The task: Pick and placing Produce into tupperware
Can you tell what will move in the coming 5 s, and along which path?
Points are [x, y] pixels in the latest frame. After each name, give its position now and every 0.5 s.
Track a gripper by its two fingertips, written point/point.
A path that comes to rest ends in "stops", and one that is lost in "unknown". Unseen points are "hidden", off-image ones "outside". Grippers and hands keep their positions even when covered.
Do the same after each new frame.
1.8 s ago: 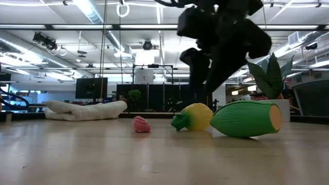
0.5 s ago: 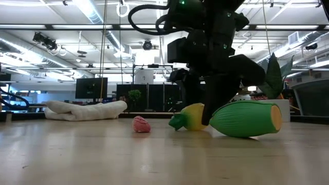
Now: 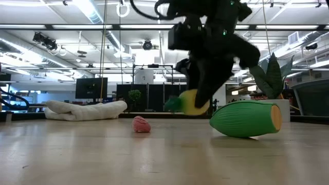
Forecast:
yellow toy pineapple: [188, 103] [223, 38] hidden hidden hidden hidden hidden hidden hidden hidden hidden
robot's right gripper: [196, 107]/[188, 106] [239, 8]/[238, 24] outside outside outside outside outside [242, 10]/[256, 32] [228, 64]/[248, 80] [235, 88]/[253, 99] [234, 99]/[251, 107]

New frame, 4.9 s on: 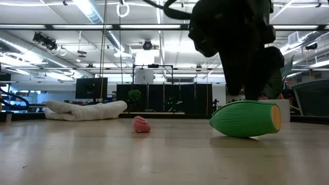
green toy corn cob: [246, 119] [244, 102] [241, 86] [240, 76] hidden hidden hidden hidden hidden hidden hidden
robot's right gripper: [233, 94]/[250, 104] [236, 118]/[252, 122] [242, 126]/[253, 128] [249, 40]/[263, 53] outside outside outside outside outside outside outside

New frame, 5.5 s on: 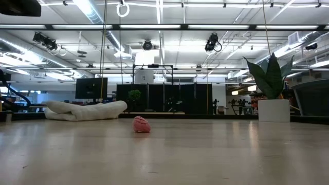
robot's left gripper: outside outside outside outside outside outside outside outside outside outside [141, 22]/[141, 21]
robot's right gripper: outside outside outside outside outside outside outside outside outside outside outside/[239, 2]

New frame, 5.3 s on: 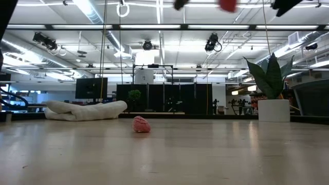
robot's left gripper: outside outside outside outside outside outside outside outside [201, 22]/[203, 11] outside outside
robot's right gripper: [271, 10]/[275, 17] [273, 6]/[276, 13] [271, 6]/[275, 13] [271, 6]/[275, 13] [270, 7]/[274, 13] [270, 7]/[274, 13] [270, 7]/[274, 13] [270, 7]/[274, 13] outside outside/[198, 7] [148, 80]/[154, 90]

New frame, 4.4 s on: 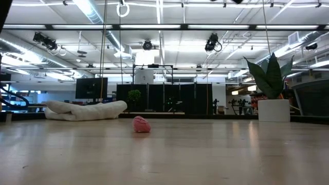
robot's right gripper: outside/[215, 3] [156, 68]/[160, 80] [139, 116]/[148, 121] [130, 120]/[140, 124] [140, 120]/[141, 121] outside outside outside outside outside outside

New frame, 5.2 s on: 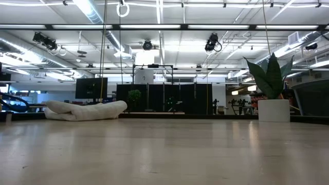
robot's left gripper: outside outside outside outside [80, 6]/[79, 5] [87, 37]/[86, 36] [87, 47]/[87, 46] stops
robot's right gripper: outside outside outside outside outside/[254, 10] [263, 19]/[255, 33] [264, 48]/[259, 62] stops

